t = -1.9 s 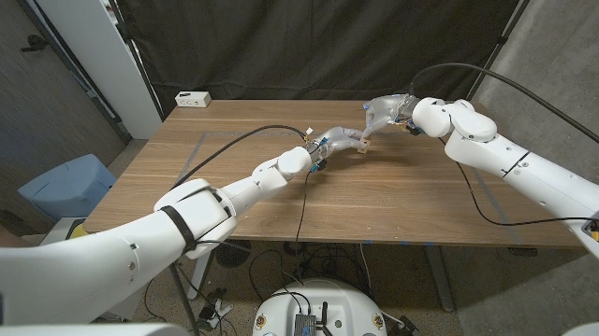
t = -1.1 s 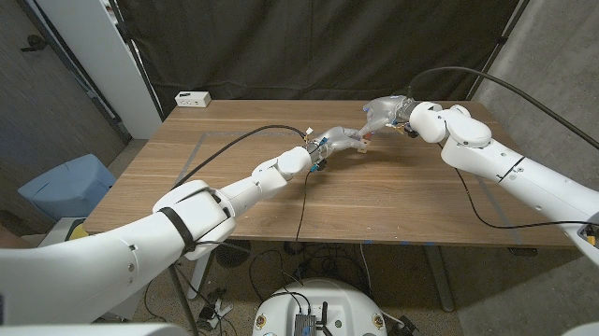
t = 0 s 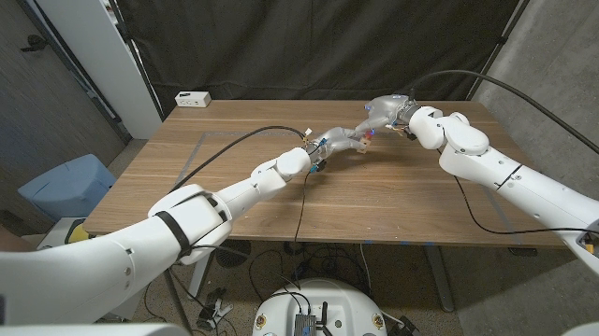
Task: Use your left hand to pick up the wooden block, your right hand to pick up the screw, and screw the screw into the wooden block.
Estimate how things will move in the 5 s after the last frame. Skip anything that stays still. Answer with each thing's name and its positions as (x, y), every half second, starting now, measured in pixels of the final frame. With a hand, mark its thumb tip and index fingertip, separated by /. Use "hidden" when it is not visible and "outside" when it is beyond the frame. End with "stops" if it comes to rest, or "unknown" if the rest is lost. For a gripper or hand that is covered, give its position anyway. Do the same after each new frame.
wooden block with holes: (364, 145) (364, 145) (363, 142) (360, 138) stops
red screw: (369, 136) (369, 135) (367, 133) (364, 130) (361, 127) stops
left robot hand: (363, 147)/(363, 136) (363, 147)/(365, 136) (362, 145)/(364, 134) (360, 142)/(361, 131) stops
right robot hand: (356, 130)/(372, 133) (356, 126)/(373, 126) (358, 121)/(373, 121) (361, 113)/(373, 116) (366, 105)/(374, 111) (370, 102)/(376, 110) (375, 101)/(376, 109) (377, 103)/(375, 110) (376, 105)/(372, 110) (375, 108)/(369, 111) (373, 110)/(364, 115)

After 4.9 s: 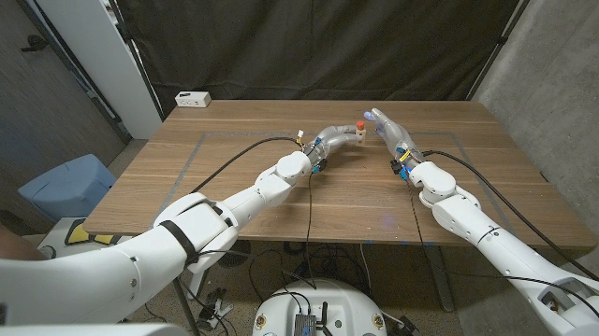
right robot hand: (373, 109)/(365, 115) (370, 111)/(362, 117) (368, 112)/(361, 118) (366, 114)/(360, 119) (365, 115)/(358, 119) (364, 116)/(358, 120) (364, 117)/(359, 121) (365, 119)/(360, 122) (366, 120)/(360, 124) (365, 122)/(360, 126) (363, 124)/(359, 129)

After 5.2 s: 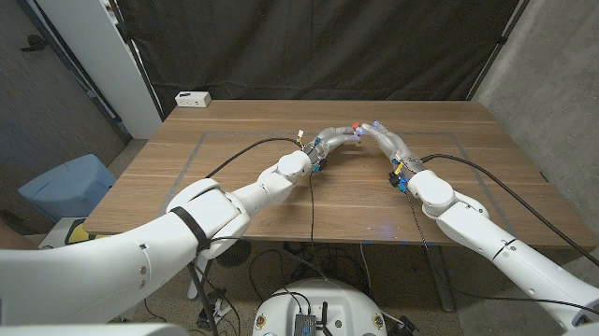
right robot hand: (362, 125)/(358, 131) (368, 122)/(364, 127) (373, 119)/(369, 123) (374, 117)/(369, 122) (374, 115)/(370, 120) (370, 116)/(365, 121) (366, 117)/(361, 122) stops

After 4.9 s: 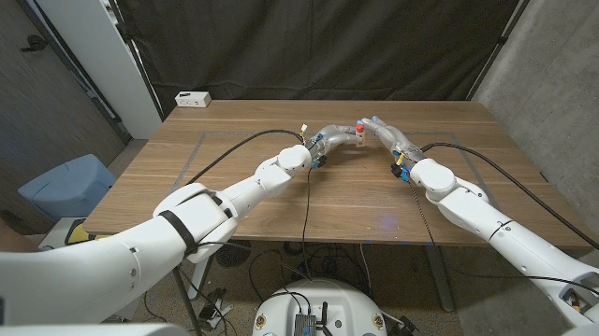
right robot hand: (362, 119)/(358, 123) (364, 120)/(360, 124) (366, 122)/(362, 125) (367, 123)/(362, 128) (362, 126)/(358, 131) (357, 128)/(354, 135) (356, 127)/(354, 134) (363, 122)/(360, 128) (371, 118)/(367, 123) stops

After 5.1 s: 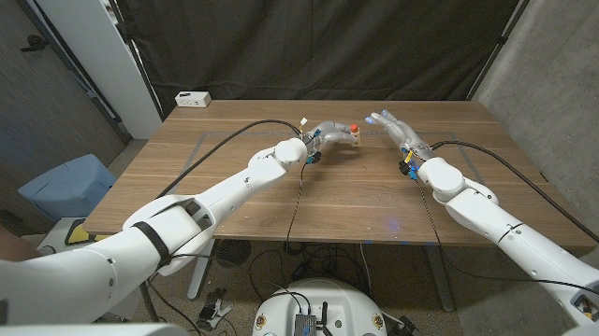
right robot hand: (373, 115)/(367, 119) (367, 115)/(362, 120) (364, 114)/(358, 121) (363, 114)/(356, 121) (361, 113)/(354, 122) (362, 115)/(355, 124) (363, 114)/(355, 123) (365, 112)/(356, 120) (367, 112)/(357, 121) (368, 114)/(358, 124) (368, 115)/(359, 126)

